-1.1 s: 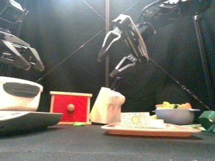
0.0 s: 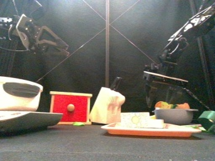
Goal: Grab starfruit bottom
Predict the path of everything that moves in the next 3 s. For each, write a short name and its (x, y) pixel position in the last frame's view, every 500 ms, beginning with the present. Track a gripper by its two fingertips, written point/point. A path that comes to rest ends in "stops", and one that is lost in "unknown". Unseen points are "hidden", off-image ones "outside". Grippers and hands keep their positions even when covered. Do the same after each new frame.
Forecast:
yellow-green toy starfruit piece: (167, 107) (163, 107) (161, 107) (164, 106) (163, 107) stops
gray-blue bowl: (174, 116) (170, 116) (168, 117) (171, 116) stops
brown toy eggshell: (183, 108) (179, 108) stops
left gripper: (68, 47)/(69, 55) (68, 49)/(68, 57) (67, 51)/(67, 58) (67, 51)/(67, 58) stops
right gripper: (150, 108)/(170, 106) (150, 111)/(166, 108) (152, 110)/(162, 108) (156, 101)/(159, 101) (157, 100)/(161, 100) (156, 105)/(165, 106) (156, 111)/(169, 110)

